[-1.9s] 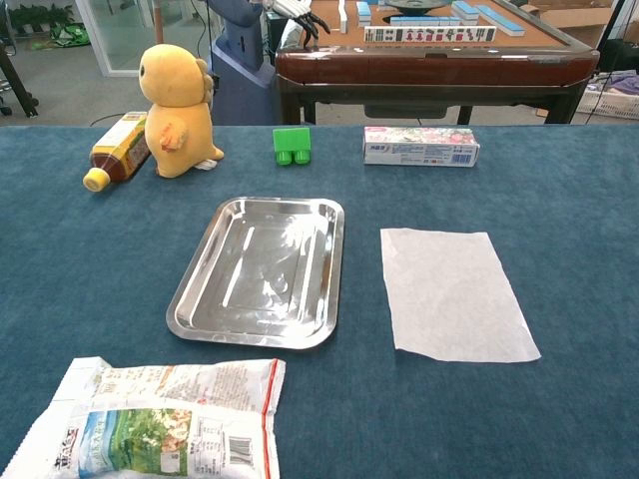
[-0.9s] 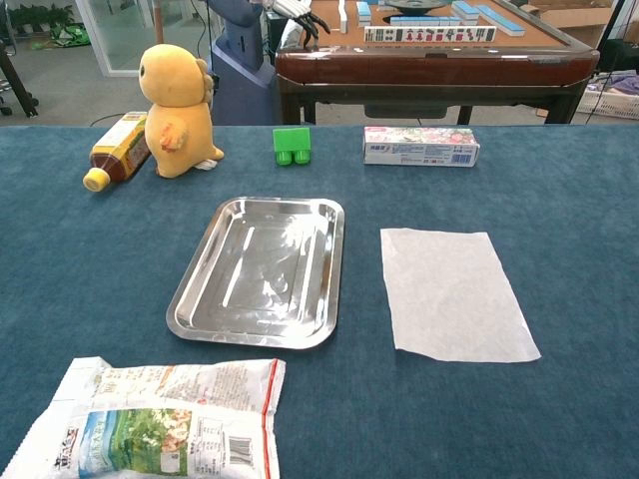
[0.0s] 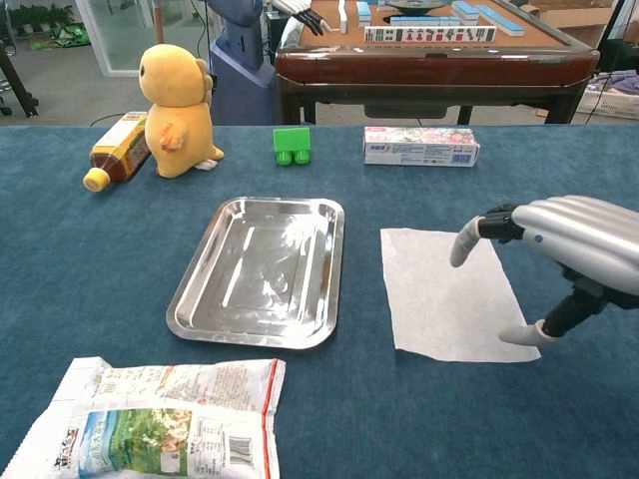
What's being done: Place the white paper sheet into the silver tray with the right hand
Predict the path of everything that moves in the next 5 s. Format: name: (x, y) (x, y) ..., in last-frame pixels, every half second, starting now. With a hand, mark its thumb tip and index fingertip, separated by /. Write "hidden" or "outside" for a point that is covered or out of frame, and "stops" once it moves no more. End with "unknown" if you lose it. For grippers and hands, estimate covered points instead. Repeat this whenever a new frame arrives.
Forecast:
white paper sheet: (452, 295) (452, 295) (452, 295) (453, 294) (457, 287) (461, 279) (463, 274) (463, 262) (463, 242) (455, 184) (401, 130)
right robot hand: (501, 335)/(455, 263) (457, 348)/(414, 280) (423, 358)/(384, 292) (412, 358)/(377, 294) (413, 346)/(383, 286) (417, 329)/(398, 284) (418, 314)/(408, 287) (424, 295)/(416, 288) (453, 267)/(446, 268) (451, 155)/(444, 156) (389, 61)/(383, 62)

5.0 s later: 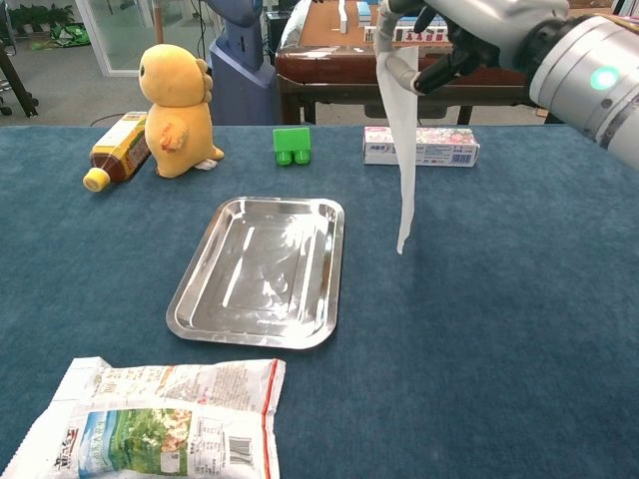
white paper sheet: (401, 130) (358, 134) (322, 204) (305, 256) (303, 275) stops
right robot hand: (389, 61)/(383, 62) (343, 72)/(338, 74) (303, 163)/(297, 164) (294, 229)/(288, 227) (308, 279)/(289, 260) (312, 273)/(286, 235) (335, 203)/(307, 219) (309, 203)/(286, 235) (266, 236)/(252, 261) (252, 250)/(243, 275) (252, 246)/(244, 269)

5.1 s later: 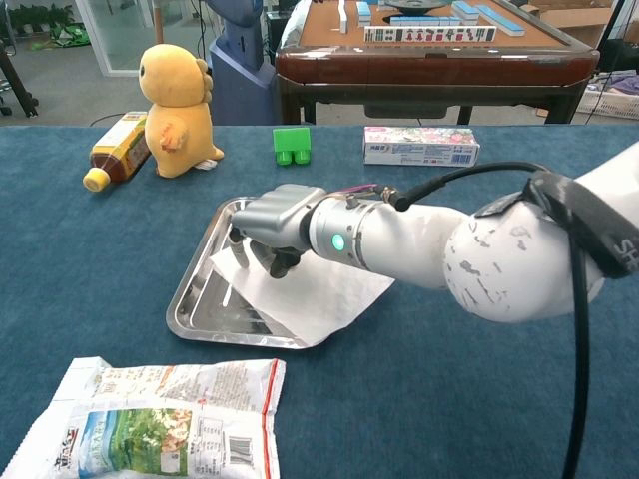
white paper sheet: (303, 278) (308, 276) (315, 271) (316, 270) (315, 271) (305, 275) (288, 278) (276, 274) (267, 270) (254, 272) (251, 272)
right robot hand: (253, 244)/(245, 266) (276, 234)/(269, 255) (291, 222)/(283, 242) (318, 224)/(303, 249) (346, 251)/(330, 280) (331, 272)/(317, 302) (305, 282)/(293, 310) (288, 278)/(277, 305) (275, 271)/(266, 298) (260, 273)/(251, 299) (258, 242)/(246, 267)

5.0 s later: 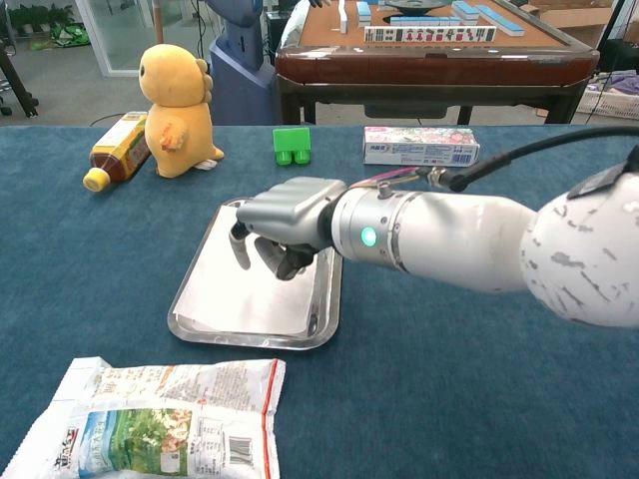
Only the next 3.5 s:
white paper sheet: (251, 272) (251, 272) (251, 272) (255, 273) (265, 274) stops
right robot hand: (258, 242)/(246, 267) (284, 230)/(274, 251) (277, 243)/(269, 265) (286, 246)/(278, 269) (295, 246)/(287, 267) (295, 236)/(285, 257) (369, 159)/(346, 173) (563, 120)/(522, 120)

